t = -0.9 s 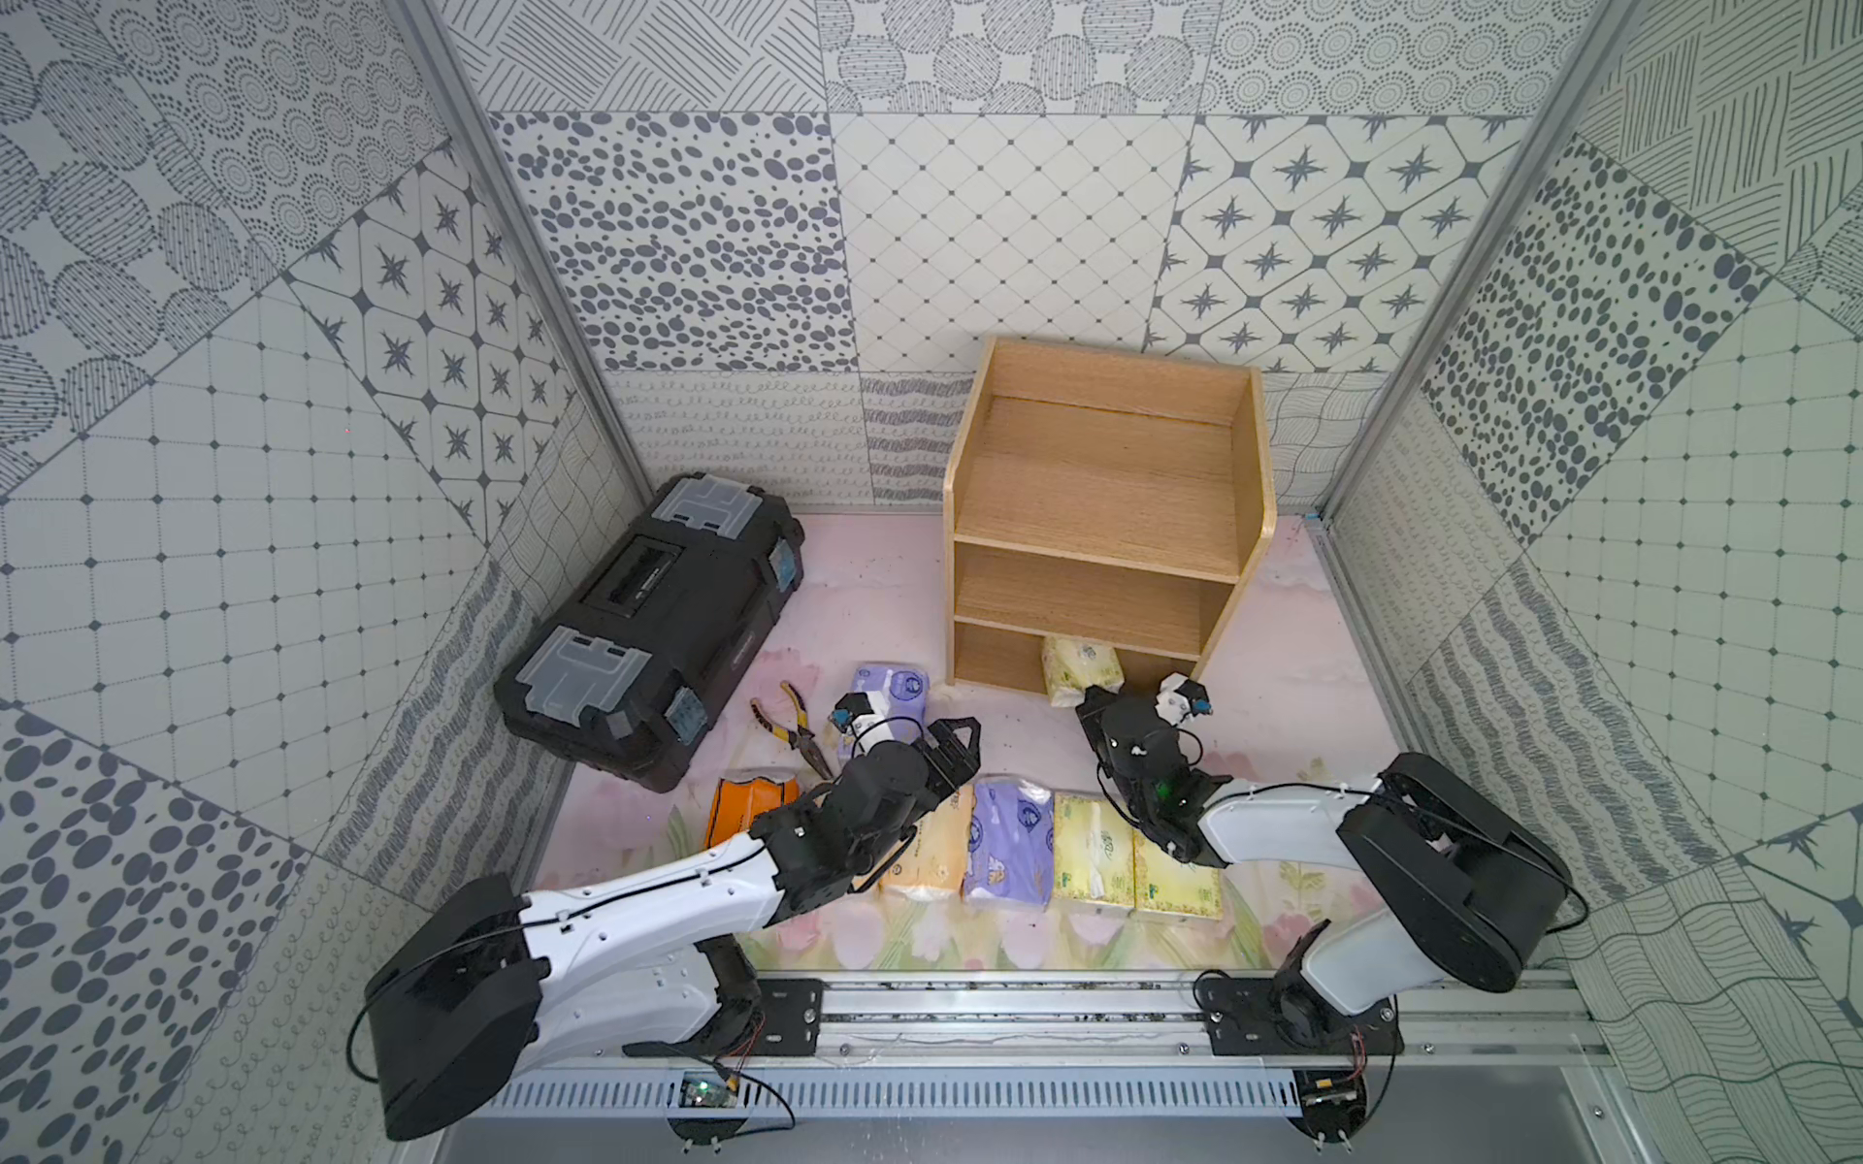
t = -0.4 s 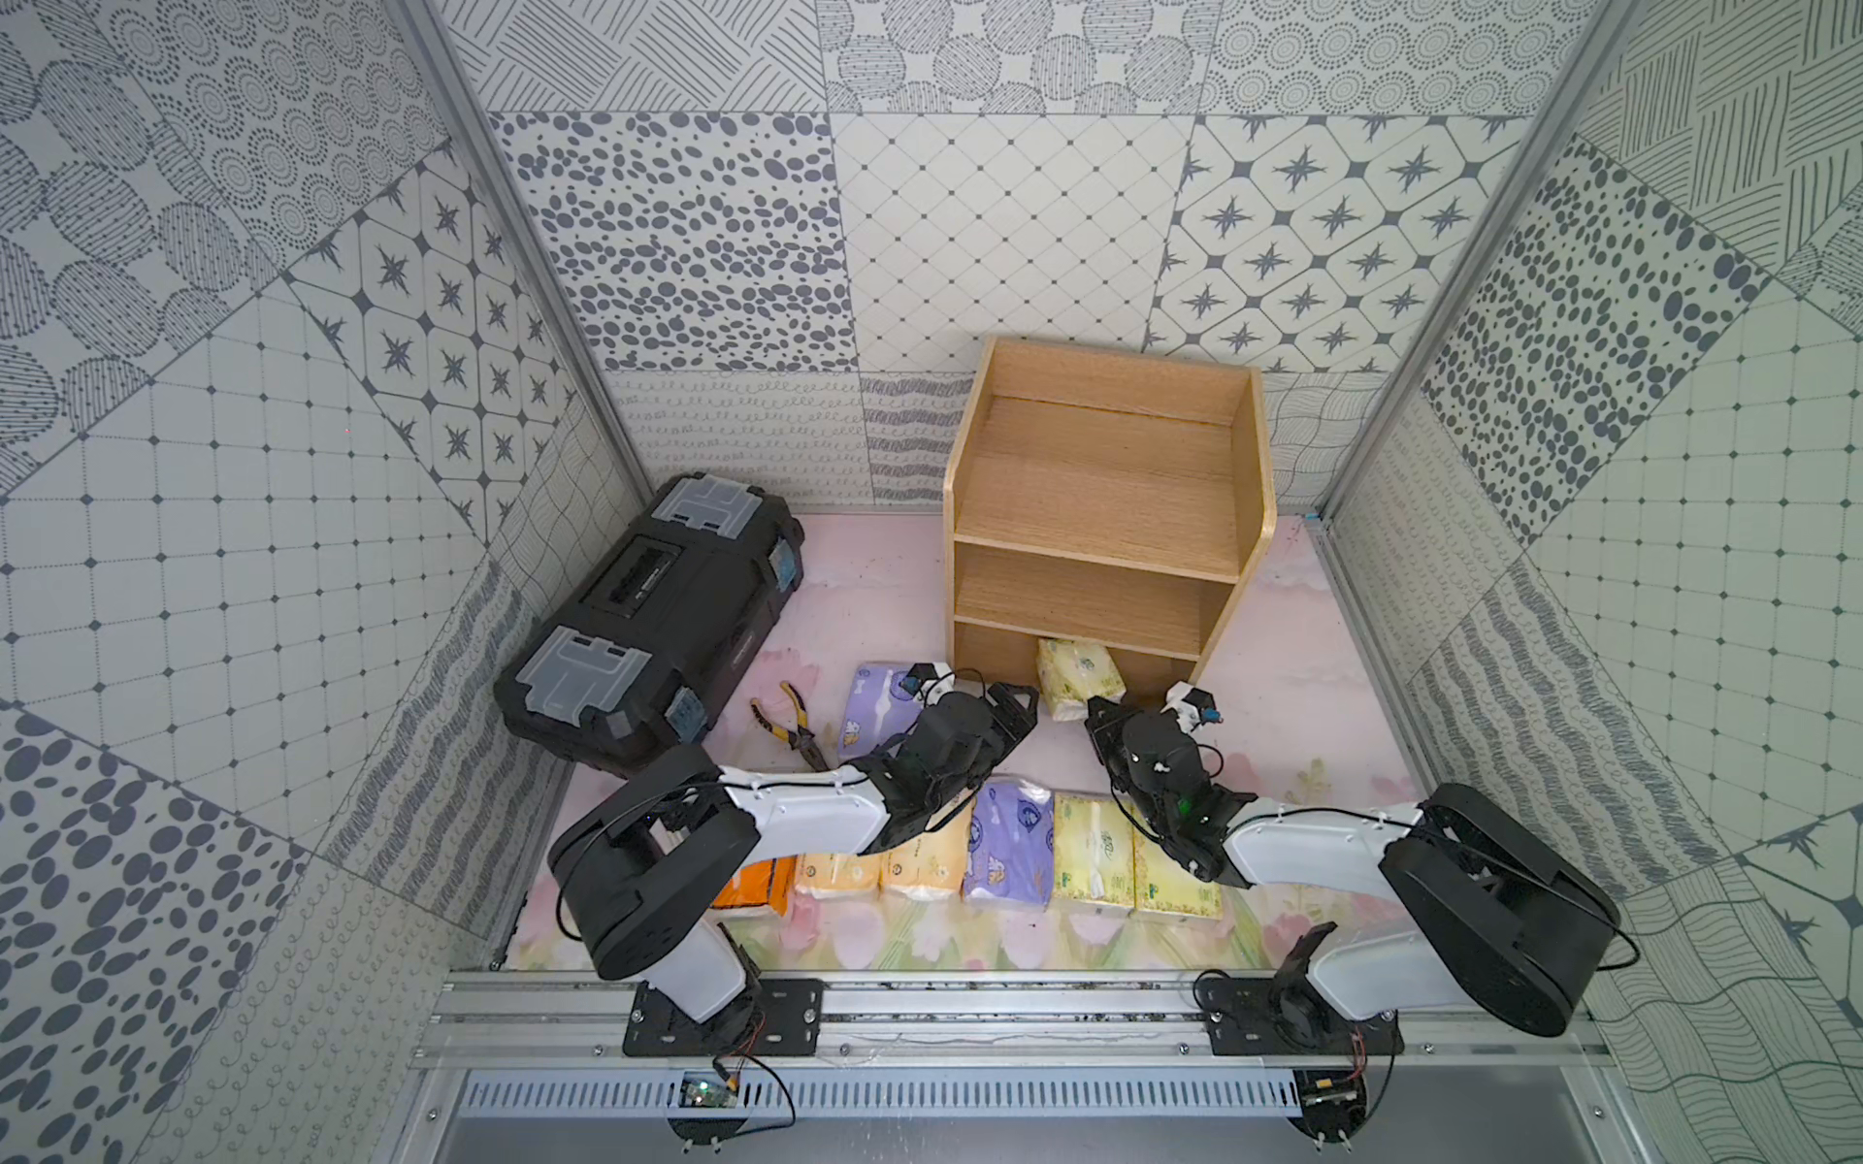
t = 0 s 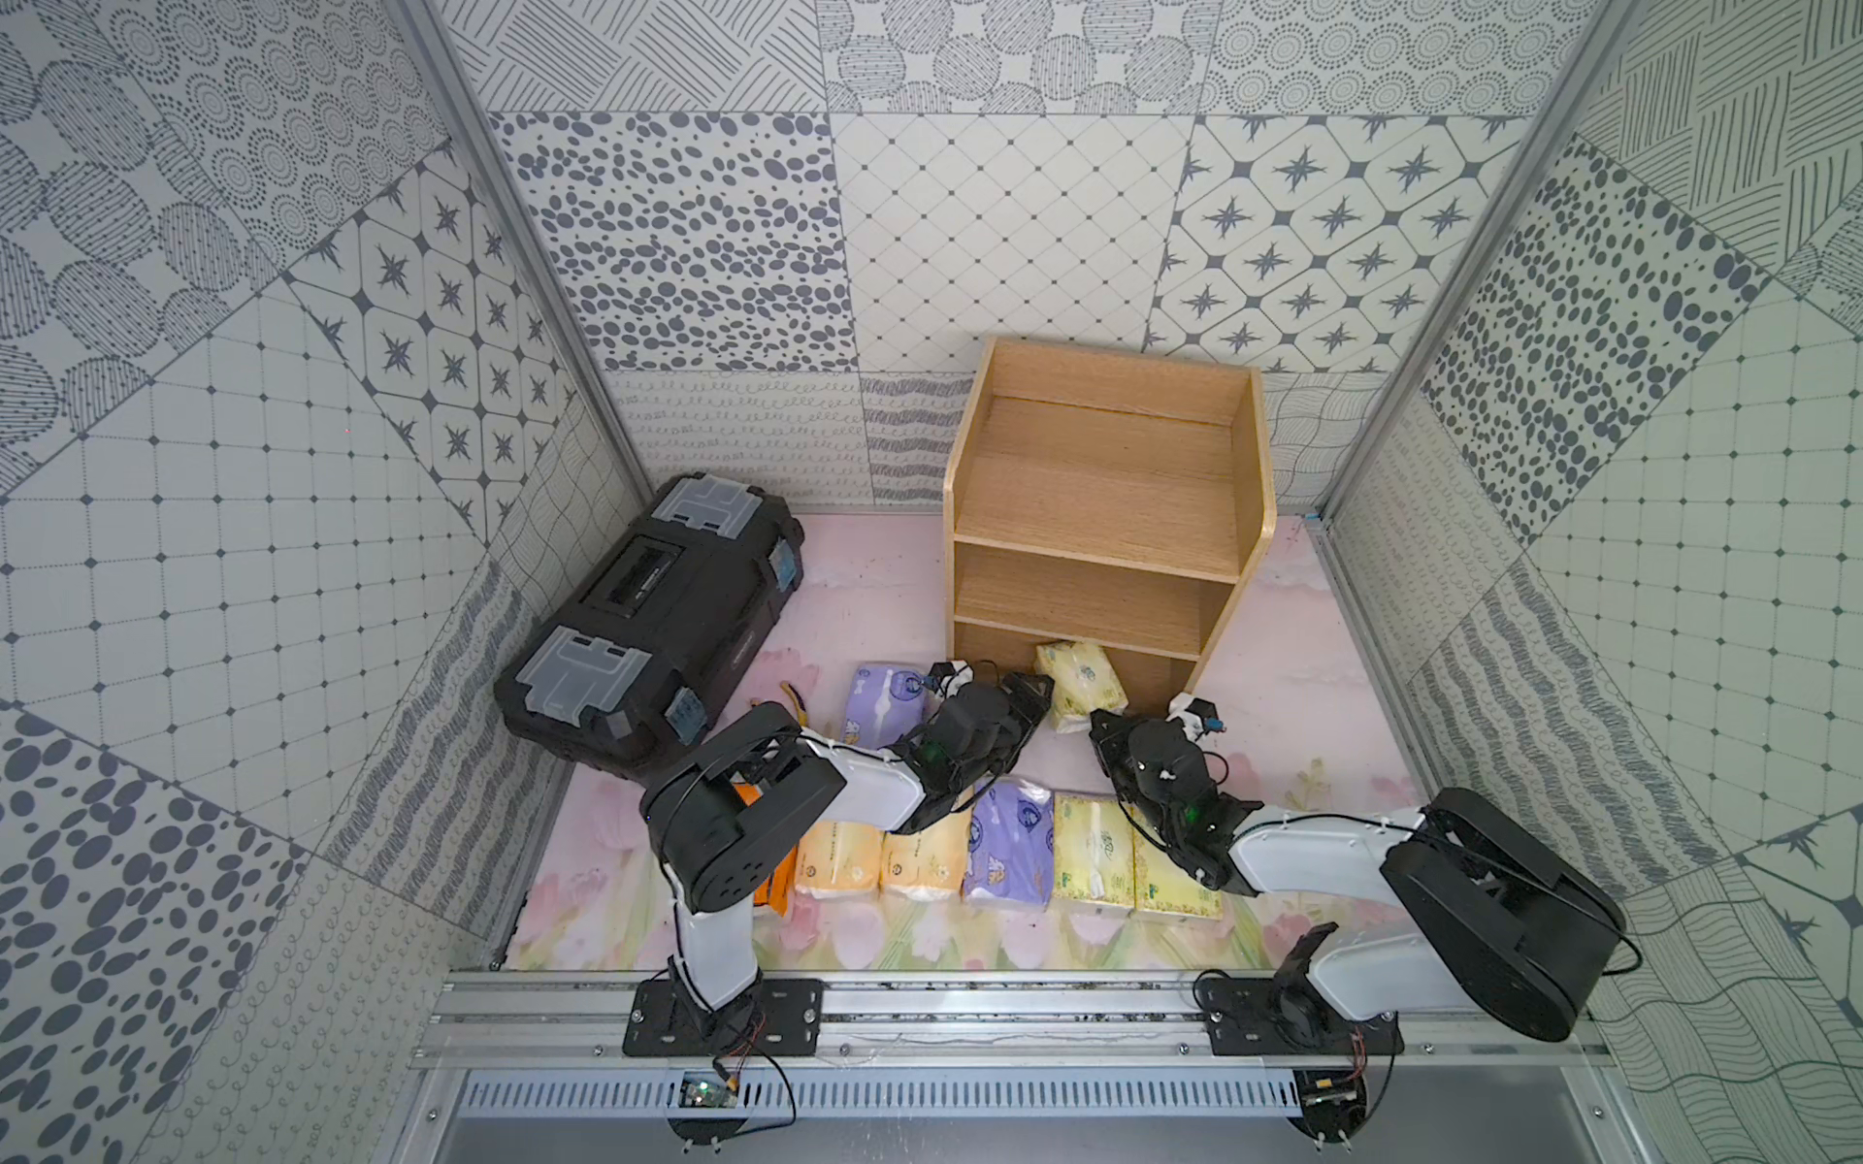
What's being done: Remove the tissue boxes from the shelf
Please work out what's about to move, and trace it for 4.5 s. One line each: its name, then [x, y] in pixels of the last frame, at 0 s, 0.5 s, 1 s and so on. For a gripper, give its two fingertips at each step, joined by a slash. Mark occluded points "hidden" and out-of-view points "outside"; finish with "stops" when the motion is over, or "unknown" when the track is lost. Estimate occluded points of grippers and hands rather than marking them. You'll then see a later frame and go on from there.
yellow tissue pack: [1080, 681] [1074, 681] [1078, 684] [1075, 695] [1041, 714] [1006, 731] [995, 745] stops
robot's left gripper: [1027, 721]/[1053, 682] [1057, 708]/[1068, 684] [1063, 699]/[1067, 689] [1064, 711]/[1070, 702] [1018, 730]/[1026, 724] [984, 747]/[993, 742] [960, 764]/[994, 748] [878, 732]/[926, 707] [768, 733]/[838, 709] [734, 710]/[807, 694]
robot's right gripper: [1097, 713]/[1097, 713] [1093, 716]/[1093, 716] [1102, 694]/[1111, 719] [1152, 701]/[1172, 727] [1149, 726]/[1175, 748] [1138, 732]/[1165, 753] [1127, 733]/[1157, 753] [1184, 730]/[1217, 759] [1277, 694]/[1322, 736] [1228, 676]/[1294, 691]

